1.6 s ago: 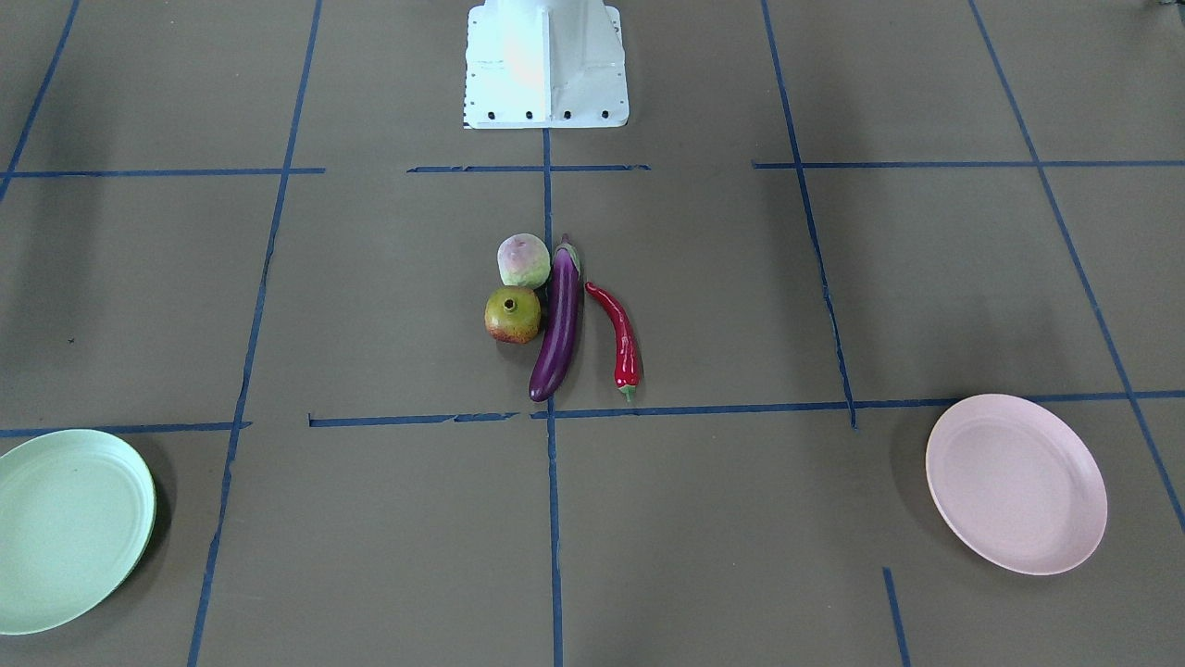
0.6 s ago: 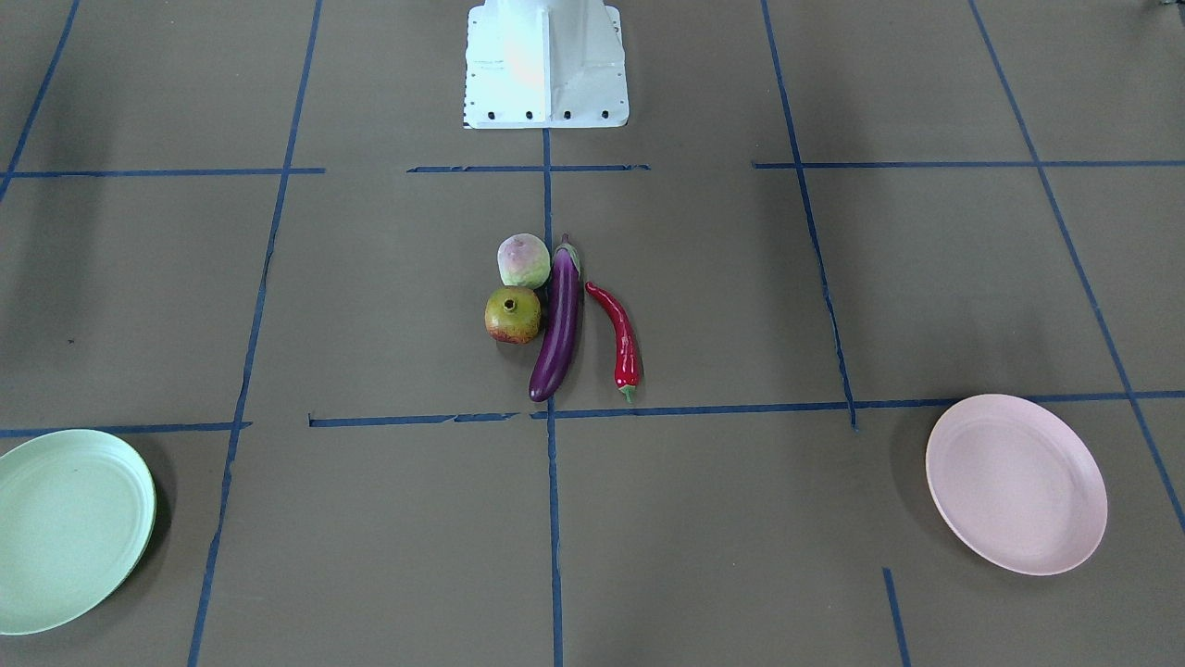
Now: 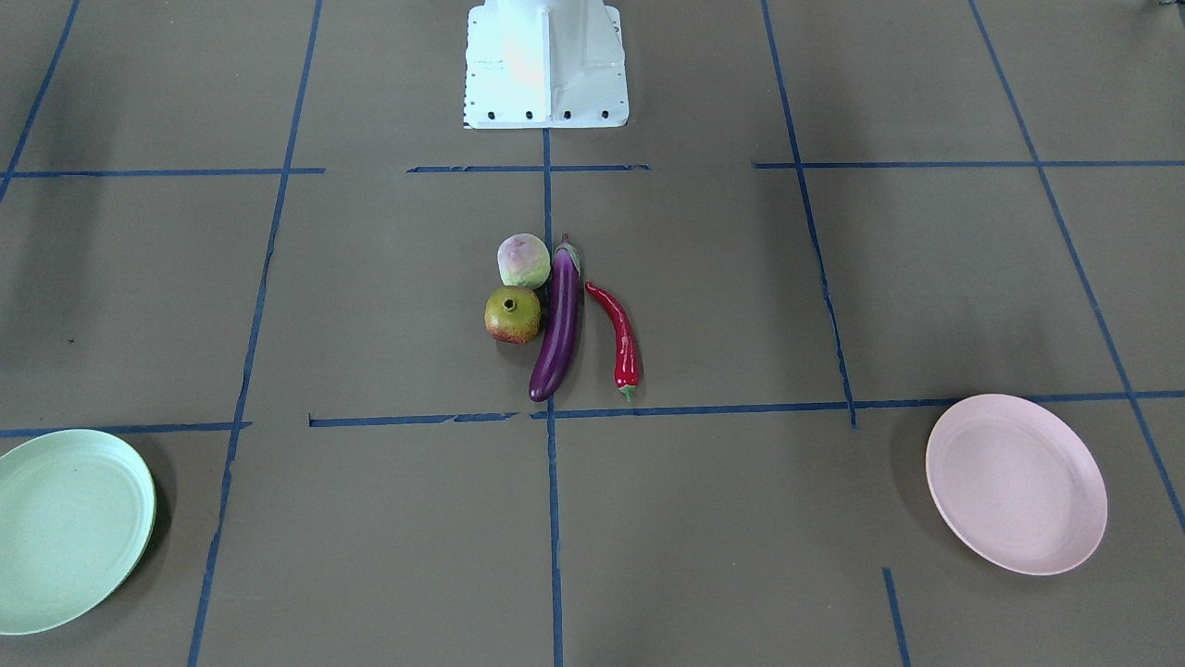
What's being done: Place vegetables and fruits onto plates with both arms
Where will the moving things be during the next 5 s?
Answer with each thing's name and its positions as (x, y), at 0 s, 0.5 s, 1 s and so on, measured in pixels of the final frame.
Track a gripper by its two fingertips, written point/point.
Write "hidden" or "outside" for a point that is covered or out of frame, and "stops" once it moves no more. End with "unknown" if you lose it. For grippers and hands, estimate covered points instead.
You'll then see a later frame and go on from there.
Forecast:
red-green pomegranate: (513, 315) (513, 315) (513, 315) (513, 315) (513, 315) (513, 315) (513, 315) (511, 315) (503, 314) (494, 313) (376, 359)
robot's right gripper: outside outside outside outside (98, 233)/(28, 244) (356, 242)/(293, 246) (513, 266)/(450, 262) (537, 292)/(475, 284) (535, 322)/(473, 312) (532, 323)/(482, 315) (439, 352)/(386, 343)

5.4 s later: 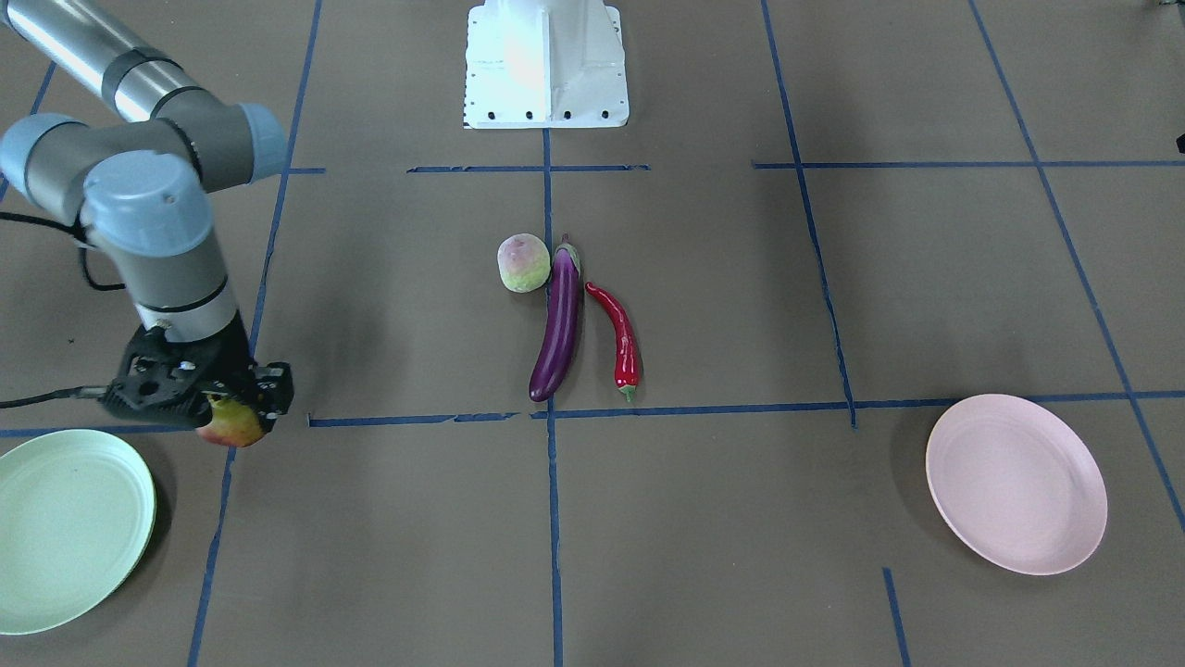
red-green pomegranate: (231, 417) (97, 472) (3, 512) stops
purple eggplant: (559, 322) (559, 322) (559, 322) (559, 322) (559, 322) (560, 328) (562, 339) (598, 360) (790, 426) (982, 491) (1013, 502)
robot's left gripper: outside/(1180, 151) (1152, 209)/(1089, 188) (965, 263)/(900, 242) (780, 291)/(714, 274) (633, 299)/(567, 287) (592, 324)/(530, 315) (572, 326)/(535, 322) (594, 362)/(569, 361) (786, 428)/(760, 430) (998, 493)/(970, 495) (1091, 505)/(1043, 511)
robot's right gripper: (267, 424)/(204, 417) (79, 501)/(7, 495) (25, 514)/outside (65, 496)/outside (127, 435)/(51, 438) (228, 346)/(162, 349) (287, 297)/(224, 300) (390, 267)/(329, 270) (497, 238)/(436, 236) (533, 242)/(472, 236) (539, 254)/(479, 246)

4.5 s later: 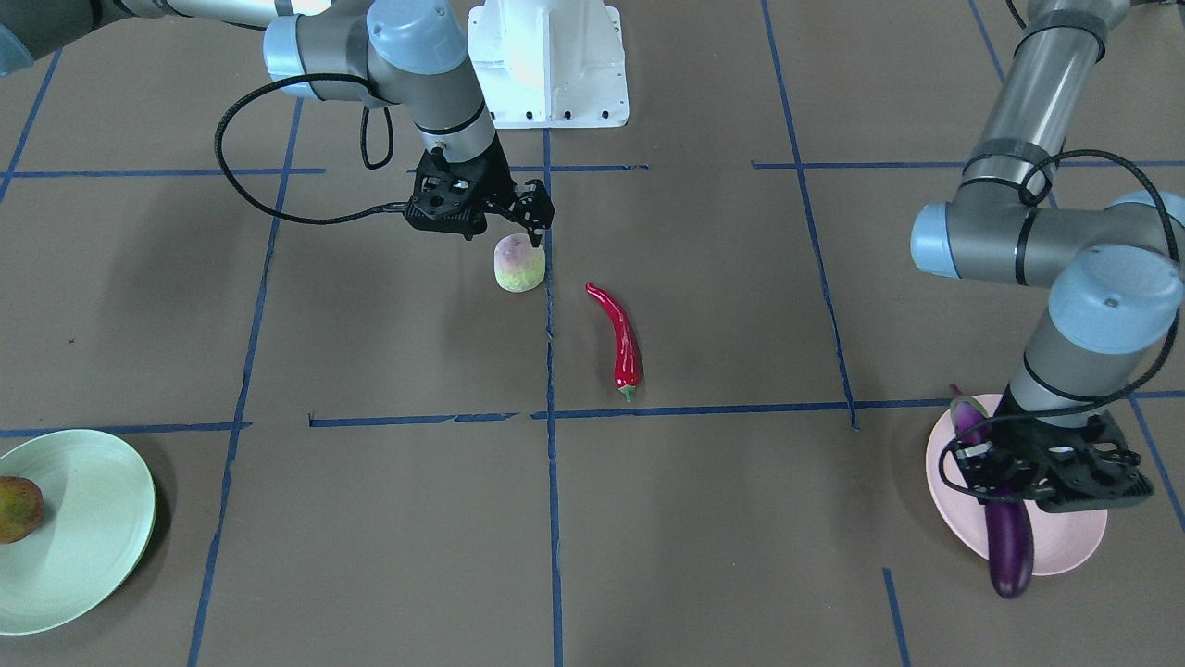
pale pink-green peach: (520, 263) (524, 265) (527, 267) (531, 268) (413, 349) (278, 440) (190, 493) (135, 522) (79, 550) (50, 565) (50, 565)
purple eggplant: (998, 497) (1015, 502) (1031, 508) (1048, 514) stops
robot's left gripper: (1012, 496)/(983, 498) (1094, 505)/(1043, 511) (1109, 502)/(1028, 513) (1050, 494)/(974, 507) (867, 430)/(801, 439) (750, 362)/(690, 372) (692, 333)/(633, 341) (665, 311)/(607, 319) (649, 324)/(593, 327) (646, 337)/(601, 339) (638, 353)/(622, 354)
robot's right gripper: (535, 243)/(473, 237) (541, 255)/(480, 248) (550, 264)/(490, 256) (559, 276)/(502, 267) (522, 297)/(471, 288) (351, 416)/(290, 405) (150, 539)/(83, 521) (75, 556)/(6, 535) (78, 553)/outside (100, 536)/(10, 517) (118, 493)/(30, 478)

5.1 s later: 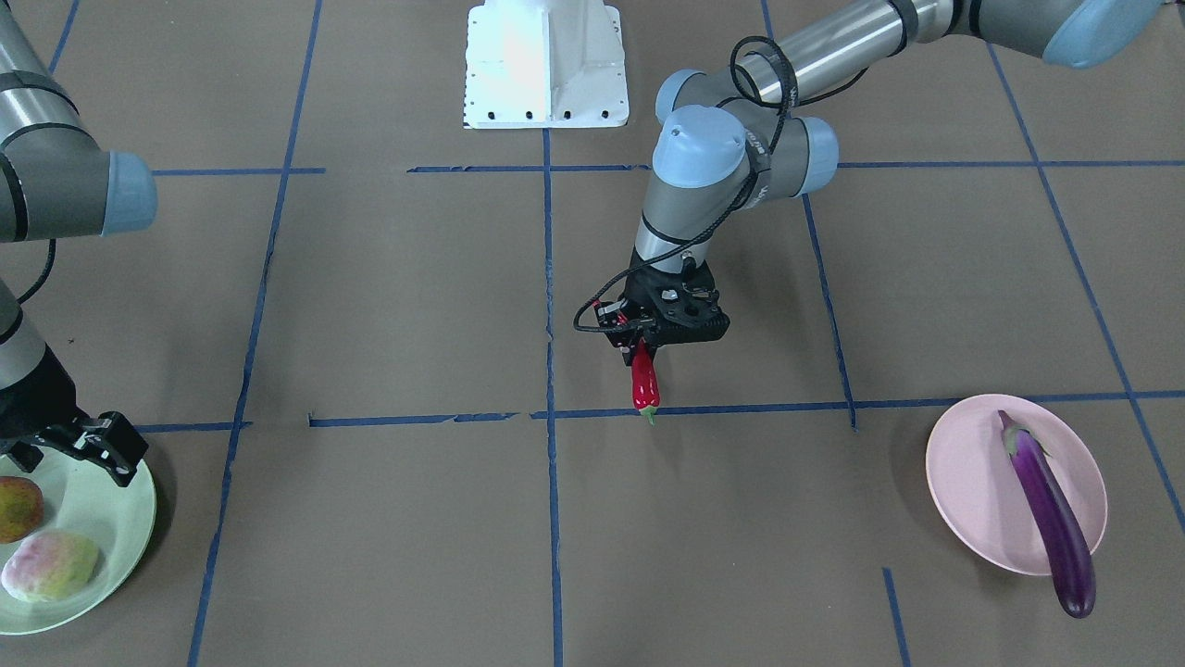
red chili pepper: (637, 358) (767, 406) (898, 454) (1007, 495) stops
robot's left gripper: (647, 361)/(630, 362) (806, 438)/(788, 441) (1006, 490)/(986, 491) (1036, 489)/(989, 490) (1067, 474)/(995, 472) outside/(1146, 443) outside outside outside outside outside
robot's right gripper: (124, 478)/(38, 465) (164, 347)/(88, 346) (171, 288)/(98, 295) (172, 282)/(97, 290) (149, 281)/(73, 288) outside outside outside outside outside outside

